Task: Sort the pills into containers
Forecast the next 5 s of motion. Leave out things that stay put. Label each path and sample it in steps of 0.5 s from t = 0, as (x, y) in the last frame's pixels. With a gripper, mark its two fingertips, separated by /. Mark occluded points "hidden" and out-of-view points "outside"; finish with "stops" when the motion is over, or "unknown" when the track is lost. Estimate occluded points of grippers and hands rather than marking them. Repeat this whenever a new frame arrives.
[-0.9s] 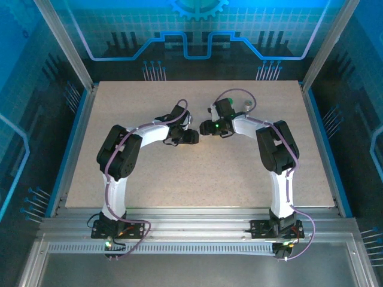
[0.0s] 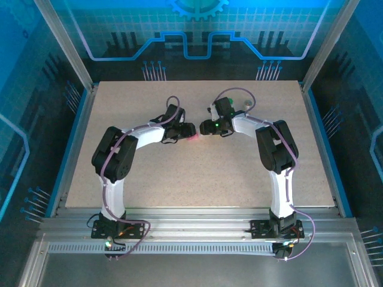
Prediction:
robot's left gripper: (183, 134)/(192, 132) (184, 136)/(193, 134) (186, 135)/(194, 134) (186, 135)/(195, 134) (190, 138)/(200, 137) (194, 140)/(202, 138) (188, 142)/(195, 140) (191, 135)/(196, 133) stops
robot's right gripper: (202, 131)/(212, 131) (202, 131)/(211, 131) (203, 130)/(212, 130) (203, 130)/(212, 130) (205, 130)/(213, 130) (207, 134)/(215, 135) (208, 129)/(215, 130) (204, 134)/(210, 135) (203, 133)/(207, 134) (202, 133)/(204, 134) (202, 133)/(203, 134)

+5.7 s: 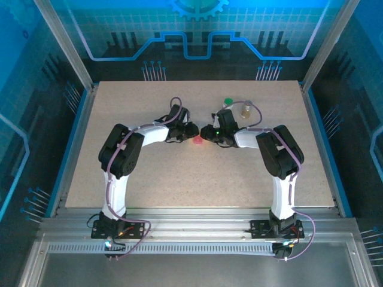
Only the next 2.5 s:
robot's left gripper: (194, 135)/(197, 134) (189, 124)/(196, 122) (132, 142)/(152, 143) (124, 141)/(145, 141) (121, 131)/(141, 130) (124, 133)/(144, 133)
robot's right gripper: (201, 134)/(203, 135) (208, 124)/(213, 125) (246, 141)/(265, 139) (252, 138)/(272, 138) (250, 140)/(270, 138) (247, 132)/(266, 129)

